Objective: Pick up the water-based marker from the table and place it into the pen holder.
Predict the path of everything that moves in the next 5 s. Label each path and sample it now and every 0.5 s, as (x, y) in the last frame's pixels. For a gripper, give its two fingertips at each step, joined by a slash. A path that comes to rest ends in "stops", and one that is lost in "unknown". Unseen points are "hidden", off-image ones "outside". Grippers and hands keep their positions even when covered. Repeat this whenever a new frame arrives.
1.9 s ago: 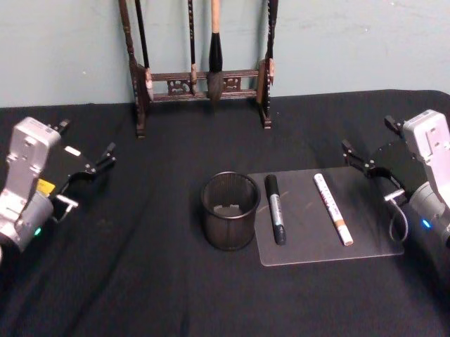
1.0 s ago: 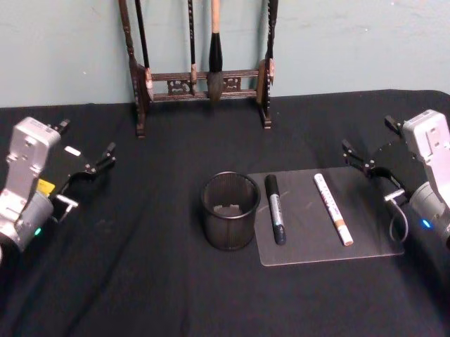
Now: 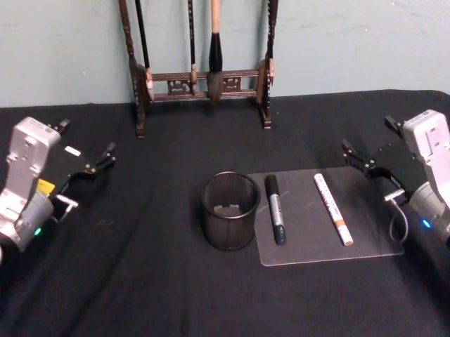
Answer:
white marker: (333, 209) (333, 209) (333, 209) (333, 209) (333, 209) (333, 209) (333, 209) (333, 209) (334, 207) (335, 204) (330, 192)
robot's right gripper: (348, 147)/(389, 124) (348, 146)/(389, 123) (322, 167)/(359, 147) (312, 182)/(350, 166) (309, 199)/(346, 183) (311, 204)/(348, 188) (310, 206)/(346, 191) (310, 208)/(346, 192) (313, 205)/(342, 193) (322, 202)/(334, 196) (324, 187)/(331, 184)

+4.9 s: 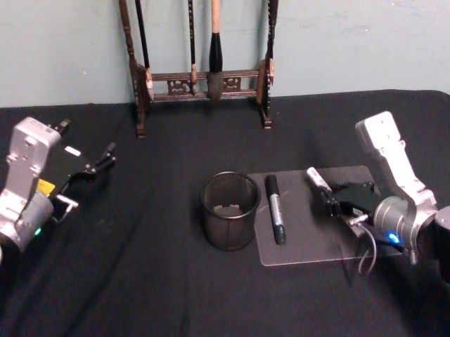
white marker: (335, 201) (309, 154) (253, 142) (229, 154) (224, 169) (219, 184) (214, 199) stops
robot's right gripper: (324, 195)/(331, 192) (302, 145)/(309, 141) (247, 131)/(254, 127) (220, 144)/(227, 140) (210, 151)/(217, 147) (208, 151)/(219, 145) (200, 155)/(226, 139) (226, 130)/(264, 112) (288, 133)/(329, 119) (274, 180)/(312, 162) (263, 198)/(300, 180)

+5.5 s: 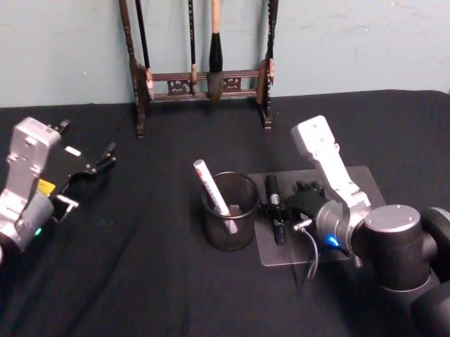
black marker: (276, 209) (276, 209) (276, 209) (276, 209) (276, 209) (276, 209) (276, 205) (277, 184) (279, 162) (261, 147) (235, 149)
robot's right gripper: (263, 206)/(300, 188) (260, 207)/(296, 190) (257, 207)/(293, 190) (258, 205)/(293, 188) (258, 206)/(293, 188) (259, 205)/(292, 189) (267, 201)/(283, 193) (272, 199)/(280, 195) (272, 168)/(281, 165) (255, 130)/(264, 126) (225, 137)/(234, 132)

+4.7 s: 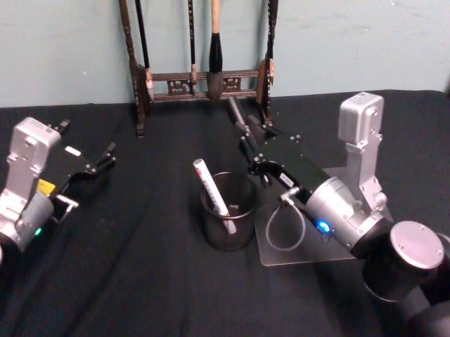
black marker: (248, 142) (226, 154) (219, 159) (221, 168) (231, 197) stops
robot's right gripper: (241, 130)/(250, 125) (218, 142)/(227, 137) (210, 147)/(218, 143) (210, 149)/(218, 144) (201, 152)/(225, 139) (200, 141)/(238, 123) (272, 100)/(314, 89) (305, 131)/(348, 117) (300, 153)/(340, 140) stops

